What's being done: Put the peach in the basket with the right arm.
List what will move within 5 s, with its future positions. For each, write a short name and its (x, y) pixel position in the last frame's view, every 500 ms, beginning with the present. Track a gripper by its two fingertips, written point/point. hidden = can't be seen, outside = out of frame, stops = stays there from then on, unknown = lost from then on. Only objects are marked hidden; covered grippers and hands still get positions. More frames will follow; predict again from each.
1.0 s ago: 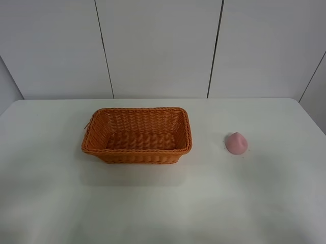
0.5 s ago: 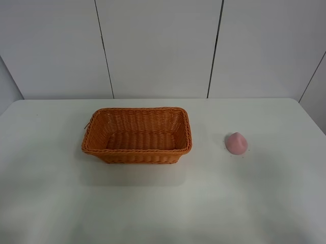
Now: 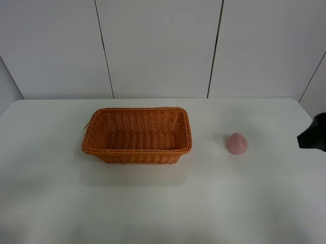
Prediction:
pink peach: (236, 144) (236, 144) (236, 144) (237, 144) (238, 144) (240, 127) (243, 84) (194, 86) (145, 115) (142, 138) (142, 139)
black robot gripper: (301, 147)/(325, 148) (254, 127)/(291, 126) (233, 133)/(265, 132) (234, 139)/(256, 137) (235, 145)/(248, 141) (238, 129)/(245, 125) (240, 87)/(247, 81) (193, 88)/(198, 83) (144, 118)/(148, 112) (130, 141)/(154, 129) (131, 102)/(162, 91)

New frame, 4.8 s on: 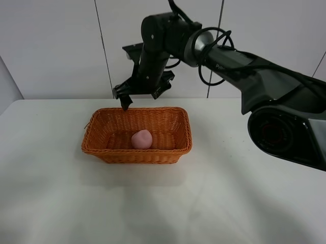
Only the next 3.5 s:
black robot gripper: (125, 110)/(155, 99) (145, 84)/(176, 76) (209, 72)/(240, 70) (239, 70)/(271, 70) (265, 87)/(304, 86) (312, 155)/(325, 155) outside outside

